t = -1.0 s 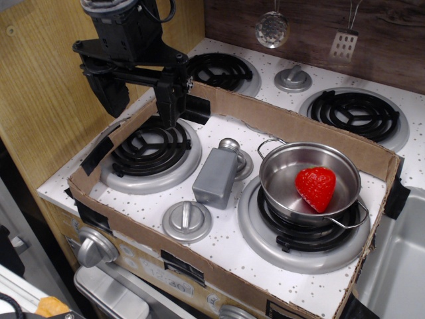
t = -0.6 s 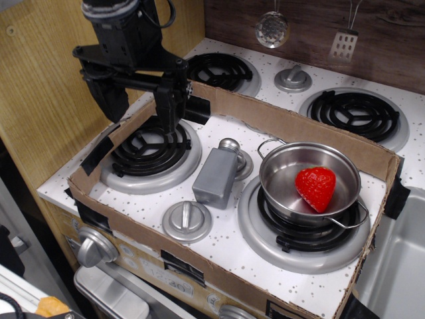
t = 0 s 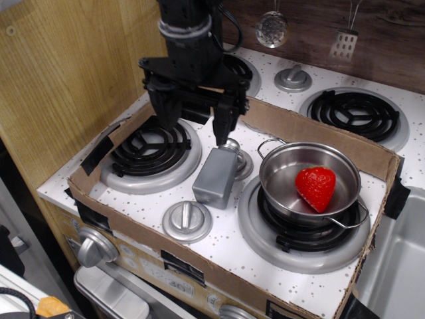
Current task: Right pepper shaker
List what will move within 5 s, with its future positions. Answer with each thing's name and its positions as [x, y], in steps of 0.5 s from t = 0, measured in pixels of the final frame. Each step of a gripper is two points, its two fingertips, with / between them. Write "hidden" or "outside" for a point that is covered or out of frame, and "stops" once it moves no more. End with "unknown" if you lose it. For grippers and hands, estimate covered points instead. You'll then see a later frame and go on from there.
gray pepper shaker: [217, 175] [217, 175] [217, 175] [217, 175] [217, 175] [210, 171] [211, 154] [214, 131] [222, 115] [220, 111] [218, 108]
black robot gripper: [169, 130]/[221, 145] [197, 135]/[246, 154] [200, 137]/[247, 156] [196, 149]/[243, 167] [193, 160]/[239, 175] [195, 159]/[230, 170] [198, 142]/[231, 152] [199, 121]/[232, 128] [206, 106]/[239, 112] [203, 104]/[236, 109] [203, 101]/[235, 107]

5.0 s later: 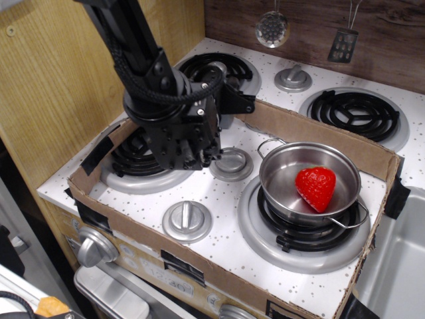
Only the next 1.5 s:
gray pepper shaker: [218, 108] [218, 116] [220, 119] [220, 119]
black robot gripper: [203, 101]/[235, 107] [198, 97]/[239, 104] [193, 83]/[244, 91] [192, 48]/[243, 56]

